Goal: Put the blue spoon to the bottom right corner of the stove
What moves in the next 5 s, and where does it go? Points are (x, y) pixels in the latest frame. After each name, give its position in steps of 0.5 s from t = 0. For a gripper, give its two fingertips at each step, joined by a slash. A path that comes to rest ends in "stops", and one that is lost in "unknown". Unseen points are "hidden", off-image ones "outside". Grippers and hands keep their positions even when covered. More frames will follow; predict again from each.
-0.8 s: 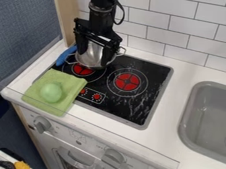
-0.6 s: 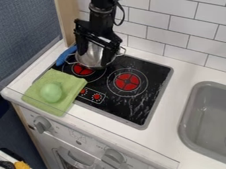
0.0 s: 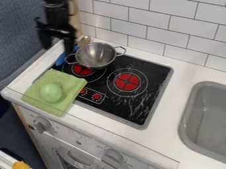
blue-handled spoon: (72, 50) (72, 50) (73, 51) (73, 51) (70, 48) (70, 42) (105, 45) (145, 71) (149, 99) (141, 108) (141, 114)
black robot gripper: (47, 48)/(68, 57) (38, 52)/(55, 60) (47, 55)/(62, 61) (56, 57)/(69, 62) (58, 55)/(69, 59) (56, 48)/(67, 53) (90, 51)/(102, 56) (130, 79)/(145, 85) (132, 113)/(147, 119) (126, 121)/(141, 127) (122, 122)/(148, 134)

